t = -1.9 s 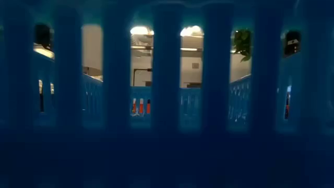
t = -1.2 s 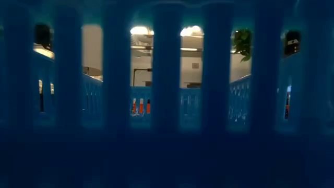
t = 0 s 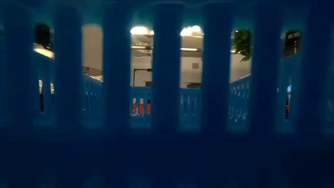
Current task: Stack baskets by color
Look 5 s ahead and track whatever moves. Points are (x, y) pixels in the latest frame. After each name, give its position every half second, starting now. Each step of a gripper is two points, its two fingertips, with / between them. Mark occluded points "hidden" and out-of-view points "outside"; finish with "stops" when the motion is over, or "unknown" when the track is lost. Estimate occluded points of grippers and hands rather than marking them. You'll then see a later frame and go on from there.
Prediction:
left gripper: (46, 49)/(61, 51) (46, 49)/(61, 51) (46, 49)/(61, 51) (42, 28)/(56, 34) outside outside outside outside outside outside outside
right gripper: (275, 49)/(291, 48) outside outside outside outside outside outside outside (281, 74)/(307, 72) (279, 92)/(302, 92) (281, 103)/(294, 102)

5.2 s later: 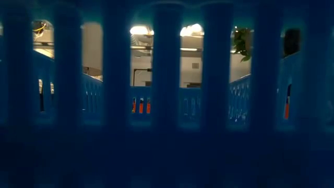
orange plastic basket: (284, 110) (259, 89) (233, 60) (208, 47) (183, 46) (167, 43) (162, 42) stops
left gripper: outside outside outside outside outside outside outside (87, 26)/(131, 21) (90, 32)/(138, 29) (103, 40)/(141, 38) (122, 42)/(141, 39)
right gripper: (282, 103)/(290, 102) (254, 81)/(260, 83) (231, 54)/(236, 56) (208, 43)/(213, 46) (184, 42)/(189, 45) (173, 41)/(178, 44) (173, 40)/(177, 43) (173, 40)/(177, 43) (174, 41)/(178, 44) (175, 43)/(180, 45) (173, 40)/(181, 43)

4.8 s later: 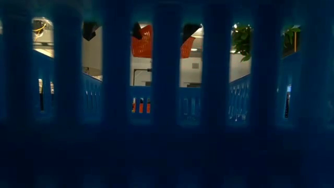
orange plastic basket: (162, 43) (160, 41) (158, 39) (157, 38) (155, 39) (152, 42) (151, 62) (151, 81) (151, 98) (150, 100) (150, 103)
left gripper: (120, 42)/(141, 39) (125, 42)/(140, 40) (130, 42)/(139, 40) (133, 42)/(139, 40) (132, 41)/(138, 39) (133, 43)/(138, 41) (136, 59)/(142, 57) (140, 75)/(146, 73) (142, 87)/(149, 85) (136, 82)/(150, 81) (130, 77)/(150, 77)
right gripper: (175, 43)/(181, 45) (171, 35)/(182, 38) (168, 27)/(182, 31) (167, 20)/(184, 26) (168, 16)/(185, 23) outside outside outside outside outside outside

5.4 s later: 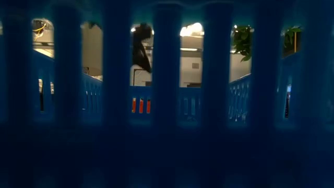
orange plastic basket: hidden hidden hidden hidden hidden hidden hidden hidden hidden (249, 39) (191, 43)
right gripper: outside outside outside outside outside outside outside outside outside (246, 31)/(253, 33) (186, 38)/(191, 40)

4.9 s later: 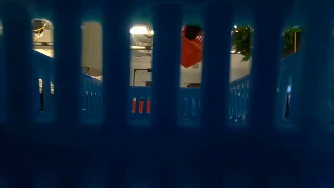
orange plastic basket: (193, 43) (183, 41) (176, 39) (174, 37) (171, 36) (171, 36) (170, 36) (168, 36) (165, 34) (162, 36) (156, 55)
left gripper: outside outside outside outside outside (127, 27)/(150, 28) (131, 32)/(152, 29) (139, 29)/(149, 27) (140, 25)/(147, 24) (138, 27)/(144, 25) (131, 47)/(138, 46)
right gripper: (187, 38)/(193, 40) (180, 38)/(186, 40) (176, 37)/(182, 39) (175, 34)/(181, 36) (174, 31)/(180, 33) (174, 31)/(179, 33) (173, 31)/(180, 33) (170, 29)/(182, 31) outside outside outside

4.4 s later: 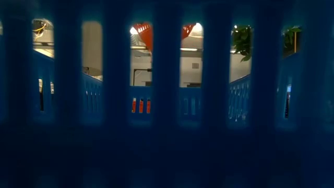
orange plastic basket: (163, 32) (157, 51) (151, 69) (148, 84) (149, 93) (150, 102) stops
left gripper: (140, 22)/(146, 21) (133, 43)/(139, 42) (126, 64)/(132, 63) (122, 80)/(130, 79) (124, 90)/(133, 90) (125, 100)/(136, 100) (108, 78)/(124, 81) (90, 56)/(111, 61) (63, 46)/(80, 56) (53, 43)/(68, 45) (53, 41)/(67, 43)
right gripper: outside outside outside outside outside outside outside outside outside (229, 51)/(247, 53) (205, 81)/(223, 82)

